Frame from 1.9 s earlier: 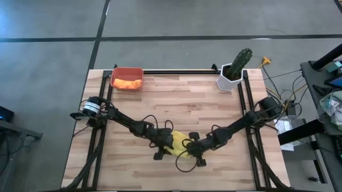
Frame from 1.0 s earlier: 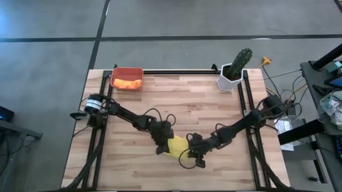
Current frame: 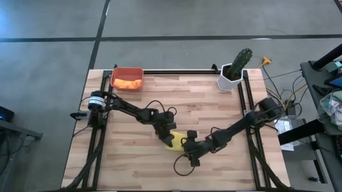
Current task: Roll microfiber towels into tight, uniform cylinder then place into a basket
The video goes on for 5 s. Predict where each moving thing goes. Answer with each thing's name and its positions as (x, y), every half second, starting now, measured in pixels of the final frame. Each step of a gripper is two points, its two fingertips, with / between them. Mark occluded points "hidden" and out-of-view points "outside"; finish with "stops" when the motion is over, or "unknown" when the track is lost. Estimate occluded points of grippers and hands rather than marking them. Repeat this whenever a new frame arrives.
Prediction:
yellow microfiber towel: (177, 142) (178, 146) (179, 151) (181, 153) stops
robot's left gripper: (172, 148)/(172, 148) (173, 147)/(173, 147) (171, 146)/(171, 147) (171, 145)/(170, 148) (172, 148)/(169, 153) (172, 152)/(170, 156) (175, 147)/(174, 152) (173, 148)/(171, 156) (173, 152)/(171, 160) (174, 148)/(173, 157) (179, 154)/(178, 156)
robot's right gripper: (182, 155)/(182, 146) (183, 151)/(183, 147) (186, 159)/(186, 159) (186, 162)/(186, 162) (185, 158)/(185, 158) (184, 156)/(184, 156) stops

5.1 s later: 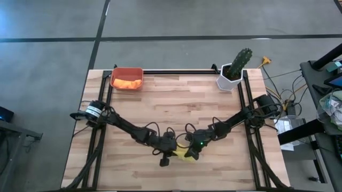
yellow microfiber towel: (183, 153) (183, 154) (182, 156) (182, 157) (182, 157) (181, 155) (180, 147) (181, 144) (182, 141) stops
robot's left gripper: (178, 155)/(178, 155) (175, 158)/(175, 159) (174, 160)/(174, 160) (175, 160)/(175, 160) (175, 160)/(175, 160) (175, 160)/(175, 160) (176, 153)/(176, 153) (176, 149)/(176, 149) (178, 142)/(178, 142) stops
robot's right gripper: (183, 154)/(183, 154) (187, 157)/(187, 156) (191, 151)/(192, 147) (189, 159)/(189, 157) (187, 159)/(187, 159) (183, 151)/(183, 151) (182, 140)/(182, 140) (188, 134)/(188, 134) (188, 143)/(188, 139) (187, 148)/(188, 140) (187, 146)/(187, 144)

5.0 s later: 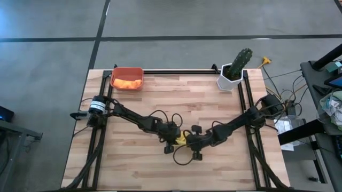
robot's left gripper: (178, 143)/(178, 143) (177, 145)/(177, 145) (173, 144)/(172, 149) (168, 140)/(166, 145) (171, 145)/(169, 150) (170, 145)/(168, 152) (173, 145)/(171, 153) (173, 142)/(172, 150) (172, 143)/(170, 151) (172, 141)/(171, 149) (171, 144)/(170, 152)

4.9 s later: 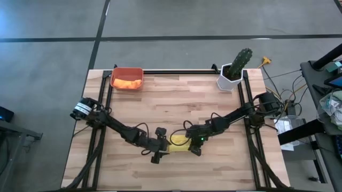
yellow microfiber towel: (179, 143) (179, 143) (179, 145) (178, 148) (176, 149) (174, 149) (173, 149) (173, 149) (173, 149) (172, 151) (172, 154)
robot's left gripper: (171, 144)/(170, 153) (173, 145)/(172, 153) (171, 152)/(171, 153) (168, 156)/(168, 156) (167, 157)/(167, 157) (168, 155)/(168, 156) (167, 156)/(167, 156) (167, 156)/(167, 156) (167, 156)/(167, 156) (167, 156)/(167, 156) (164, 159)/(163, 160)
robot's right gripper: (188, 150)/(189, 150) (188, 150)/(189, 150) (188, 150)/(188, 150) (187, 149)/(187, 146) (185, 155)/(182, 150) (178, 156)/(176, 152) (177, 155)/(175, 149) (178, 159)/(175, 151) (176, 156)/(174, 150) (177, 156)/(175, 153) (177, 159)/(177, 159)

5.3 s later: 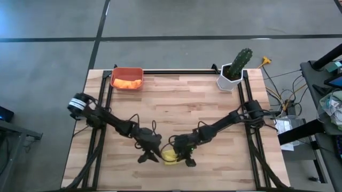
robot's left gripper: (161, 158)/(159, 162) (162, 153)/(159, 158) (163, 157)/(160, 162) (164, 154)/(160, 158) (163, 152)/(160, 156) (164, 149)/(161, 154) (165, 152)/(162, 157) (163, 152)/(162, 155) stops
robot's right gripper: (177, 161)/(177, 161) (171, 155)/(171, 155) (170, 154)/(170, 154) (170, 154)/(169, 153) (169, 154)/(169, 154) (169, 154)/(169, 154) (169, 154)/(169, 152) (174, 152)/(174, 146) (173, 158)/(169, 148) (171, 153)/(168, 143) (169, 155)/(166, 146)

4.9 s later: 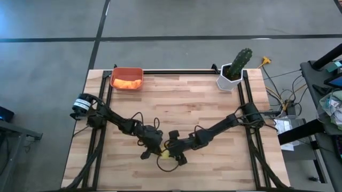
yellow microfiber towel: (166, 153) (165, 153) (159, 148) (150, 128) (138, 83) (134, 77) (138, 84) (146, 94) (152, 99) (155, 99) (156, 98)
robot's left gripper: (162, 154)/(162, 155) (161, 155)/(161, 155) (153, 149)/(152, 152) (142, 130)/(140, 136) (128, 109)/(128, 115) (120, 101)/(121, 107) (116, 96)/(119, 99) (137, 98)/(140, 101) (148, 88)/(148, 89) (160, 94)/(160, 92) (165, 98)/(165, 97)
robot's right gripper: (169, 155)/(166, 145) (168, 156)/(166, 150) (167, 154)/(167, 153) (155, 129)/(155, 129) (144, 84)/(144, 83) (140, 78)/(140, 77) (140, 82)/(140, 81) (153, 92)/(153, 91) (159, 101)/(158, 100) (164, 98)/(164, 97) (165, 94)/(165, 93)

